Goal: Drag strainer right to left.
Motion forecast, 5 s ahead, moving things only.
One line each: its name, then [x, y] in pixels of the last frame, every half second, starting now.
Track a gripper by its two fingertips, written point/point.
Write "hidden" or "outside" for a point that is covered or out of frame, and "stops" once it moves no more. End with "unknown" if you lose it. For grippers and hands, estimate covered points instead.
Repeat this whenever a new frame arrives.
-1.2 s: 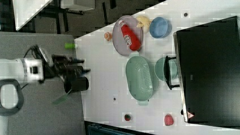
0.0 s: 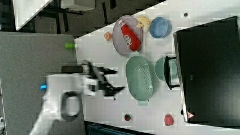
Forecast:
green oval strainer: [140, 78] [140, 78] [139, 78] [137, 78] [134, 79] [130, 80] [125, 82] [120, 85] [114, 86] [109, 86] [104, 86]
black robot gripper: [118, 72]/[126, 87] [129, 70]/[134, 85] [138, 69]/[141, 83] [135, 70]/[138, 85] [131, 72]/[134, 86] [127, 74]/[130, 88] [122, 76]/[124, 90] [117, 79]/[118, 92] [112, 79]/[113, 92] [107, 79]/[108, 92] [102, 79]/[103, 91]

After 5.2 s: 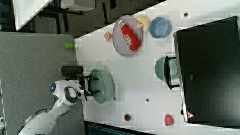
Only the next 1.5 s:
black robot gripper: [99, 79]/[101, 91] [97, 80]/[97, 92] [87, 73]/[88, 86] [81, 69]/[82, 82]

